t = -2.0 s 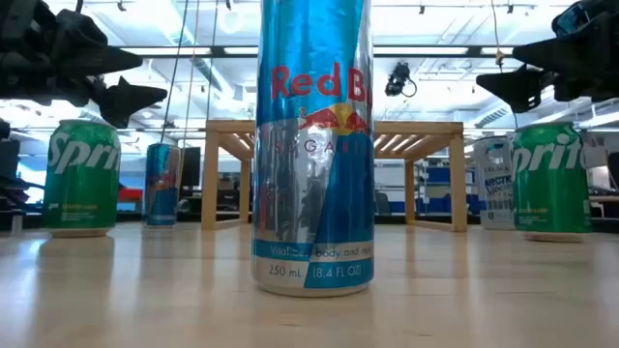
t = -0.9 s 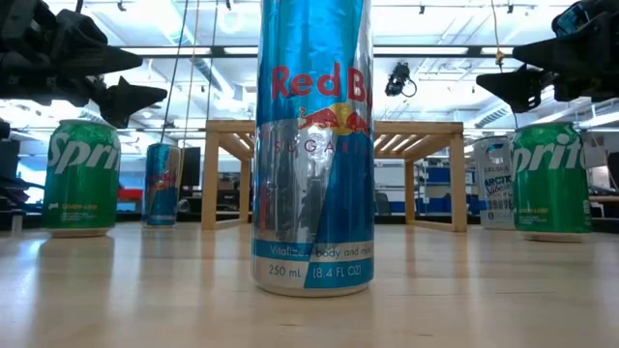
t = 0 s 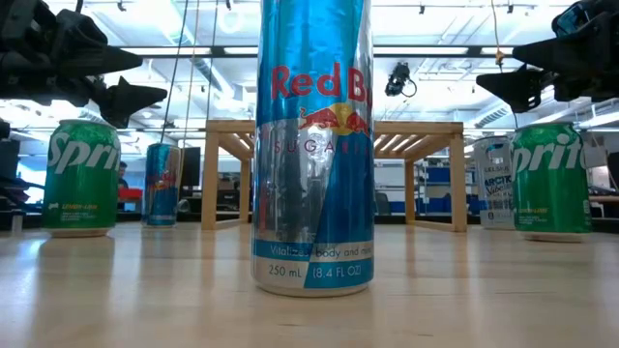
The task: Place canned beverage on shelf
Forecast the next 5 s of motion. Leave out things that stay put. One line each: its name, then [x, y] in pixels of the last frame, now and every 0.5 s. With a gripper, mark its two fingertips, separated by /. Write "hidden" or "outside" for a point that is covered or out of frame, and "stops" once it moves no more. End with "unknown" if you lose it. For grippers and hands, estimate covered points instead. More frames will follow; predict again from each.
robot's left gripper: [167, 97]/[143, 65] [167, 97]/[143, 65] [169, 82]/[147, 53] [171, 82]/[152, 52] [170, 88]/[152, 59] [168, 79]/[146, 46] [200, 60]/[186, 27] [246, 48]/[240, 20] [241, 54]/[236, 31] [265, 67]/[258, 41] [237, 92]/[233, 77]
robot's right gripper: [512, 56]/[476, 83] [512, 56]/[476, 83] [512, 56]/[476, 83] [512, 56]/[476, 83] [511, 56]/[475, 83] [505, 44]/[474, 68] [508, 8]/[477, 47] outside/[479, 39] outside/[478, 41] stops

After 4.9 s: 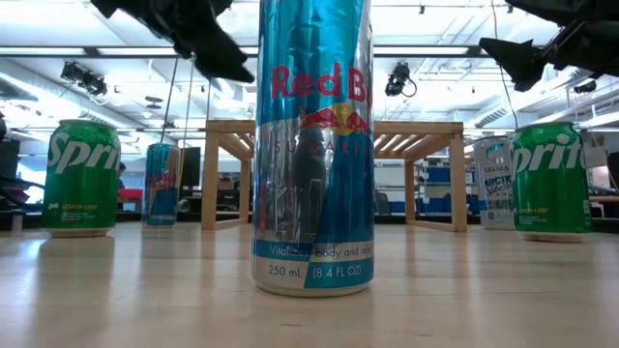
blue and silver Red Bull can: [161, 185] [161, 185] [161, 185] [161, 185] [161, 185] [159, 185] [159, 185] [159, 185] [160, 185] [159, 184] [182, 119]
robot's left gripper: [250, 82]/[243, 63] [200, 121]/[200, 112] [173, 139]/[178, 133] [170, 144]/[178, 137] [171, 153]/[181, 148] [163, 144]/[171, 139] [162, 153]/[172, 149] [162, 165]/[170, 163] [163, 165]/[169, 164] [163, 163]/[167, 161] [185, 98]/[189, 93]

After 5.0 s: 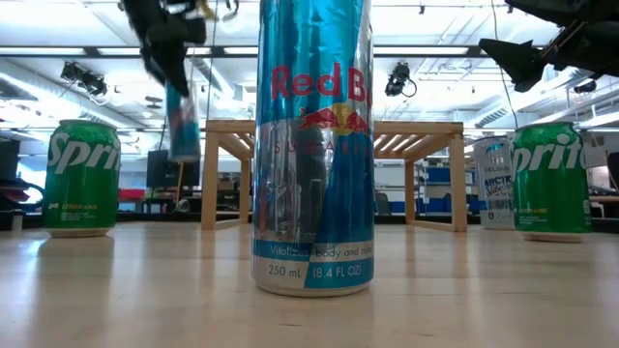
blue and silver Red Bull can: [182, 119] [211, 67] [226, 76] [242, 85] [254, 95] [258, 101] stops
robot's left gripper: [185, 98]/[189, 93] [211, 53]/[216, 48] [245, 67]/[250, 63] [247, 85]/[253, 79] [252, 92]/[258, 87] [253, 93]/[259, 87] stops

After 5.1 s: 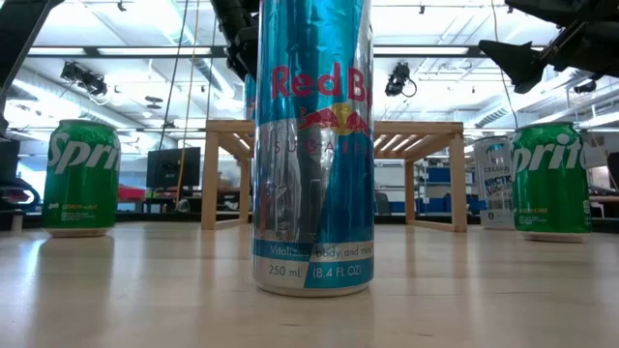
robot's left gripper: [257, 92]/[263, 86] [262, 90]/[267, 83] [262, 90]/[269, 83] [267, 70]/[274, 63] [275, 48]/[280, 37] [274, 31]/[276, 9] [266, 16]/outside [273, 8]/outside outside outside outside
robot's right gripper: [504, 2]/[477, 46] [504, 1]/[477, 46] [504, 1]/[477, 46] [504, 1]/[477, 46] [504, 1]/[477, 46] [504, 1]/[477, 46] outside/[478, 43] outside/[479, 41] outside outside outside

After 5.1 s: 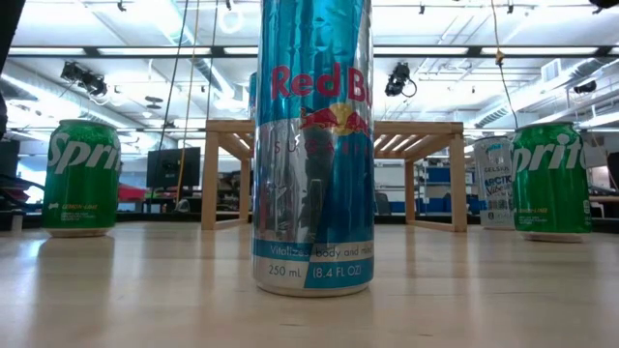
robot's left gripper: outside outside outside outside outside outside outside outside outside [273, 1]/outside [266, 5]/outside
robot's right gripper: outside outside outside [322, 43]/[318, 76] [299, 96]/[306, 113] [302, 97]/[304, 119] [304, 113]/[309, 134] [297, 134]/[303, 153] [291, 142]/[298, 154] [287, 117]/[292, 138] [276, 34]/[281, 58]

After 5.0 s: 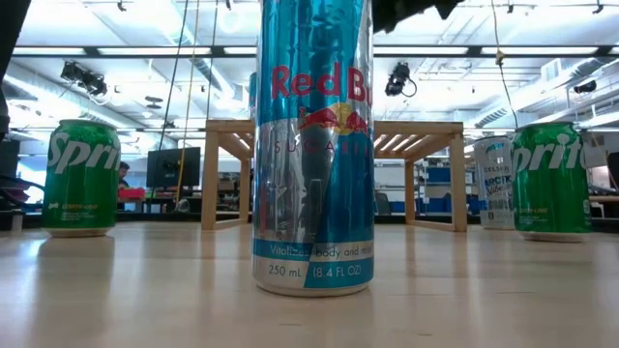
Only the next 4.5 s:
robot's left gripper: [266, 5]/outside [260, 29]/[260, 5] [254, 49]/[257, 31] stops
robot's right gripper: [276, 34]/[281, 58] [307, 21]/[312, 39] [309, 39]/[314, 54] [303, 65]/[306, 79] [306, 82]/[309, 93] [305, 84]/[308, 95] [305, 81]/[307, 93] [323, 28]/[323, 49] [392, 42]/[393, 62] [449, 79]/[467, 88]

